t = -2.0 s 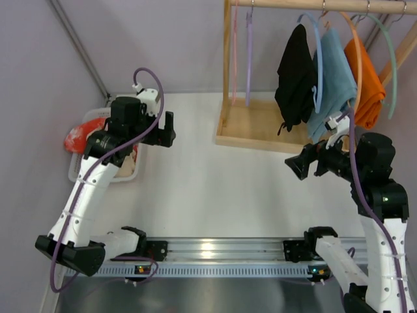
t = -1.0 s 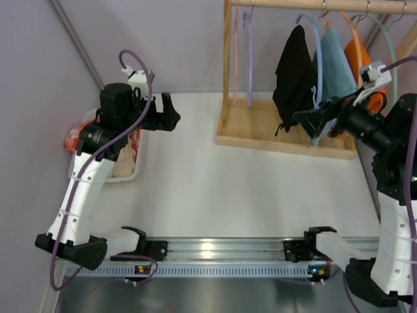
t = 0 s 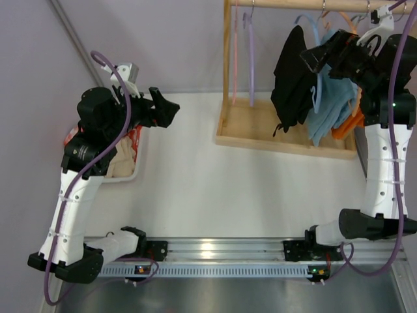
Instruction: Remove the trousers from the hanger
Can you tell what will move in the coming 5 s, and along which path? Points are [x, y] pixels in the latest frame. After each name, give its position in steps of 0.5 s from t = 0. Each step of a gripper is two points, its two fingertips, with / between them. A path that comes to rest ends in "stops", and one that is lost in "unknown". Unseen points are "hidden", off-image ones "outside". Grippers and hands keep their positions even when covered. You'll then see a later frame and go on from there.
black trousers: [293, 80] [294, 75] [291, 67] [284, 66] [288, 75] [285, 103] [293, 119] [293, 126] stops
light blue hanger: [313, 59] [313, 56] [308, 54] [307, 51] [308, 60] [308, 88] [314, 108] [315, 115] stops
robot's left gripper: [153, 101]/[178, 106] [157, 100]/[180, 104] [158, 100]/[181, 104] [161, 99]/[183, 103] [163, 98]/[185, 106] [179, 108]/[198, 129] [241, 134]/[254, 165] [273, 138]/[288, 162] [280, 126]/[299, 150] [283, 127]/[300, 147] [282, 124]/[300, 146]
robot's right gripper: [303, 53]/[324, 58] [292, 54]/[300, 63] [293, 52]/[293, 53] [294, 40]/[294, 40] [295, 53]/[294, 53] [294, 84]/[294, 84] [300, 105]/[300, 106] stops

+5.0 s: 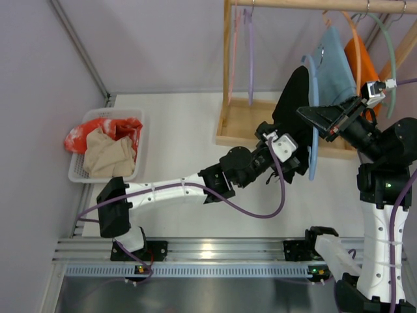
black trousers: [291, 124] [291, 121] [290, 121] [279, 135] [281, 115] [250, 95] [115, 67] [44, 160] [69, 157] [92, 141] [96, 142]
light blue hanger: [313, 115] [313, 113] [311, 115] [301, 124] [302, 130] [303, 136] [304, 136] [304, 134] [305, 133] [307, 132] [310, 129]
robot's left gripper: [282, 124]/[300, 146] [285, 126]/[293, 135] [284, 125]/[284, 125] [284, 109]/[284, 109] [280, 75]/[280, 75] [243, 32]/[244, 32] [67, 19]/[67, 19] outside [30, 131]/[30, 131] [74, 109]/[74, 109] [94, 119]/[100, 119]
robot's right gripper: [299, 108]/[299, 108] [299, 108]/[299, 108] [297, 109]/[297, 109] [290, 118]/[290, 119] [288, 126]/[288, 126] [290, 132]/[290, 132] [290, 132]/[290, 132] [291, 128]/[291, 129] [291, 130]/[291, 130] [293, 128]/[293, 129] [295, 124]/[296, 124]

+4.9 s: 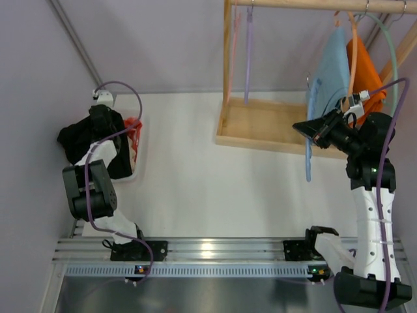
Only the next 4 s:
light blue hanger: [309, 129] [311, 127] [311, 122] [285, 96] [280, 69] [273, 54] [267, 53] stops
robot's left gripper: [95, 120]/[98, 120] [76, 100]/[99, 98] [80, 80]/[109, 83] [103, 67]/[130, 80] [163, 45]/[182, 59] [202, 64]/[221, 81] [190, 73]/[211, 89] [189, 82]/[214, 98] [188, 102]/[210, 115]
robot's right gripper: [295, 125]/[295, 125] [297, 123]/[297, 123] [296, 119]/[296, 119] [267, 91]/[267, 91] [266, 56]/[266, 57] [257, 46]/[257, 47] [256, 45]/[257, 54] [274, 53]/[279, 68] [281, 100]/[297, 100]

